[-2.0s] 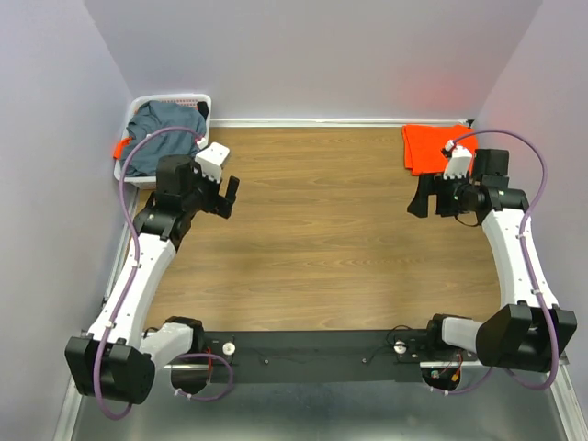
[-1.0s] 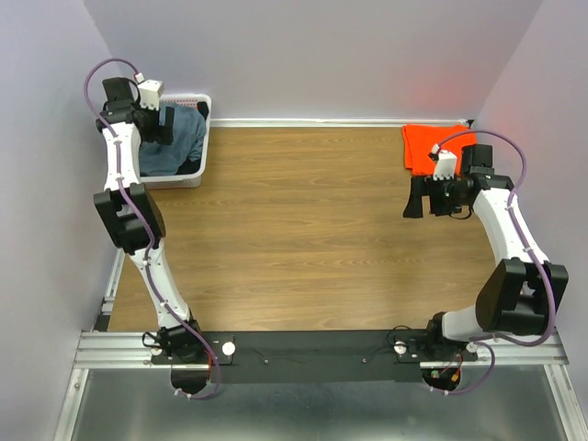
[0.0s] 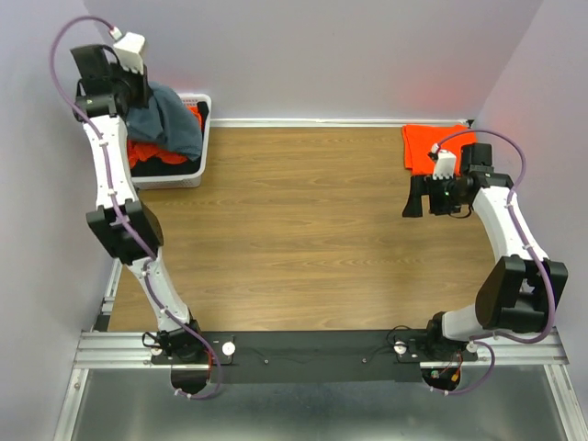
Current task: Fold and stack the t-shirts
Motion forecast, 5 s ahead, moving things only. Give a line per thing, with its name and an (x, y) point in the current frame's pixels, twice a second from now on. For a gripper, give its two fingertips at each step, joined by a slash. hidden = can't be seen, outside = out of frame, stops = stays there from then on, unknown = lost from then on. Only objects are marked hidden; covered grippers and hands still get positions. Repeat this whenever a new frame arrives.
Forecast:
blue-grey t-shirt: (163, 121) (188, 78) (329, 220) (356, 247) (356, 247) (360, 243) (355, 233) (351, 239) (350, 237) (340, 209) (321, 232)
robot's left gripper: (149, 89)/(149, 89) (176, 4)/(176, 4) (205, 83)/(230, 102) (233, 178)/(251, 202) (260, 191)/(274, 211) (264, 199)/(264, 199) (253, 197)/(256, 202) (281, 161)/(296, 176) (309, 185)/(312, 187) (282, 157)/(282, 157) (237, 206)/(242, 231)
robot's right gripper: (404, 213)/(429, 211) (405, 210)/(430, 208) (408, 207)/(433, 204) (413, 238)/(439, 231) (426, 252)/(454, 246) (434, 237)/(443, 235) (422, 211)/(422, 211) (430, 260)/(430, 260) (427, 244)/(427, 244) (431, 204)/(431, 204) (424, 258)/(440, 236)

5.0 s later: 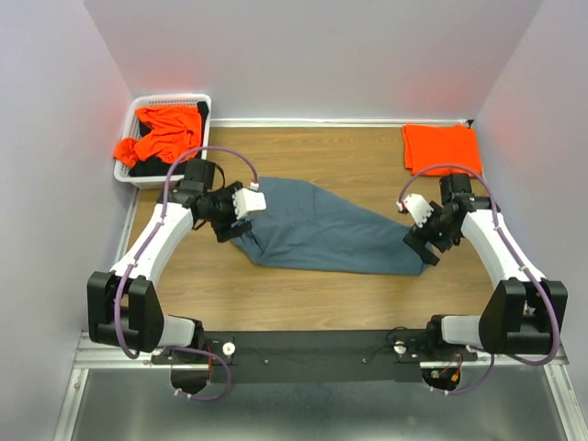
blue-grey t-shirt: (321, 232) (321, 231) (321, 231) (323, 228) (324, 227) (324, 227) (314, 224) (311, 222) (325, 158) (334, 132) (330, 116)
robot's left gripper: (238, 209)/(243, 234) (243, 199)/(253, 214) (246, 203)/(250, 207) (234, 190)/(235, 191) (252, 167)/(260, 172) (261, 180)/(264, 182) (243, 179)/(243, 179) (242, 177)/(242, 177) (192, 66)/(192, 66) (187, 52)/(187, 52) (166, 27)/(166, 27)
robot's right gripper: (425, 261)/(441, 239) (412, 239)/(429, 226) (419, 233)/(419, 233) (429, 217)/(429, 217) (431, 231)/(431, 231) (431, 233)/(434, 230) (429, 237)/(430, 236) (429, 223)/(429, 223) (458, 142)/(458, 142) (490, 93)/(490, 93) (501, 69)/(501, 69)

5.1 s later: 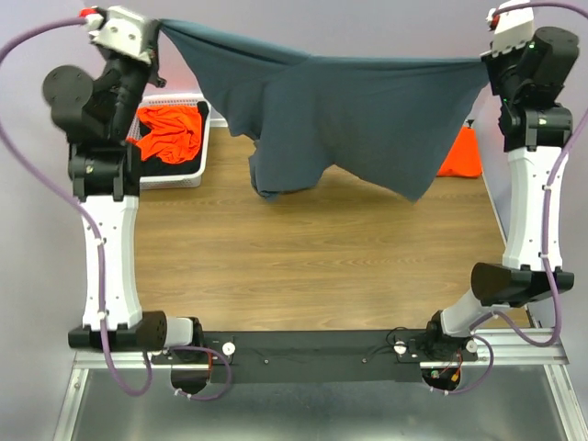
blue-grey t-shirt: (329, 112) (313, 109) (336, 138) (336, 61) (313, 88) (308, 146) (316, 180) (321, 187) stops
robot's left gripper: (153, 18)/(153, 18) outside (148, 3)/(148, 3) outside (180, 72)/(180, 72) (175, 105)/(175, 105) (187, 207)/(192, 219) (202, 201)/(207, 211) (255, 220)/(260, 230) (271, 229)/(275, 238) (289, 245)/(289, 245)
robot's right gripper: (508, 61)/(508, 61) outside (500, 43)/(500, 43) outside (434, 88)/(434, 88) (437, 114)/(437, 114) (440, 203)/(445, 196) (428, 206)/(435, 198) (418, 221)/(421, 218) stops

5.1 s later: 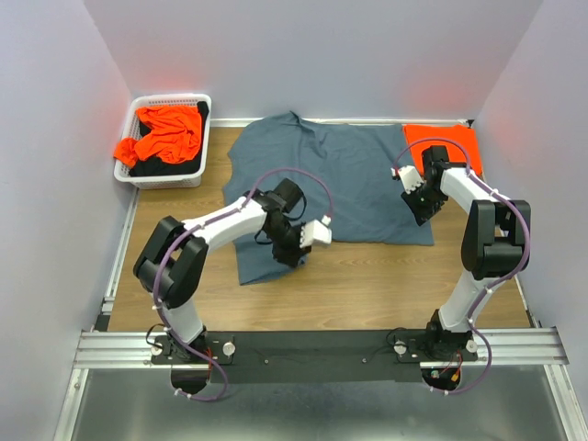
blue-grey t-shirt: (321, 190) (321, 190) (321, 198) (320, 208) (319, 211) (317, 219) (316, 226) (316, 228) (313, 233) (310, 237) (310, 237)
robot's left gripper: (296, 260)/(295, 268) (248, 202)/(251, 208) (236, 225)/(236, 225) (223, 240)/(223, 241) (232, 224)/(233, 225) (221, 253)/(221, 253) (230, 225)/(230, 226) (228, 242)/(228, 243) (224, 233)/(227, 238) (241, 154)/(249, 162) (232, 146)/(243, 153)
robot's right gripper: (419, 224)/(421, 222) (422, 220)/(423, 219) (427, 228)/(427, 228) (436, 234)/(436, 234) (423, 222)/(423, 222) (429, 244)/(429, 244) (425, 219)/(425, 219) (421, 225)/(421, 225) (415, 202)/(418, 201) (397, 160)/(404, 158) (390, 164)/(400, 162)

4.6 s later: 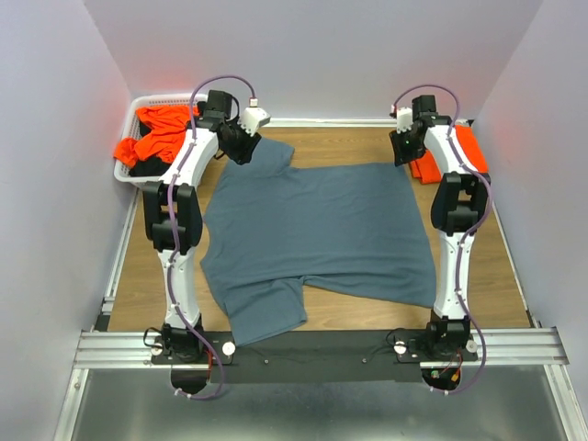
robot's left gripper: (240, 152)/(249, 160) (232, 147)/(243, 154) (230, 147)/(244, 155) (226, 149)/(240, 157) (232, 150)/(240, 154) (238, 152)/(238, 152) (232, 143)/(232, 143) (228, 139)/(228, 139) (223, 159)/(223, 159) (222, 191)/(222, 191) (224, 212)/(224, 212)
robot's right gripper: (394, 165)/(402, 163) (389, 165)/(400, 162) (392, 162)/(394, 162) (393, 162)/(393, 162) (393, 162)/(393, 162) (393, 162)/(393, 162) (397, 161)/(397, 161) (408, 149)/(408, 149) (410, 161)/(410, 161) (409, 178)/(409, 178) (409, 183)/(409, 183)

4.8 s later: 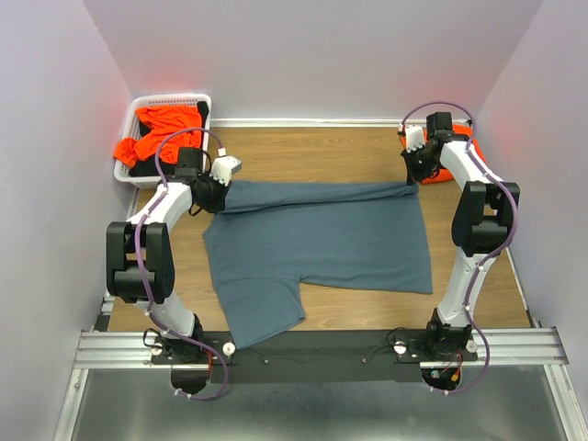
robot's left gripper: (224, 207)/(224, 207) (223, 214)/(223, 214) (217, 202)/(223, 207) (215, 195)/(224, 201) (218, 196)/(226, 201) (228, 197)/(236, 203) (231, 198)/(234, 201) (234, 197)/(234, 197) (244, 227)/(244, 227) (244, 235)/(245, 242) (269, 224)/(271, 230)
robot's right gripper: (409, 183)/(409, 183) (408, 194)/(408, 194) (408, 190)/(419, 184) (407, 201)/(412, 198) (408, 212)/(411, 210) (406, 200)/(409, 198) (406, 201)/(409, 200) (406, 202)/(409, 200) stops

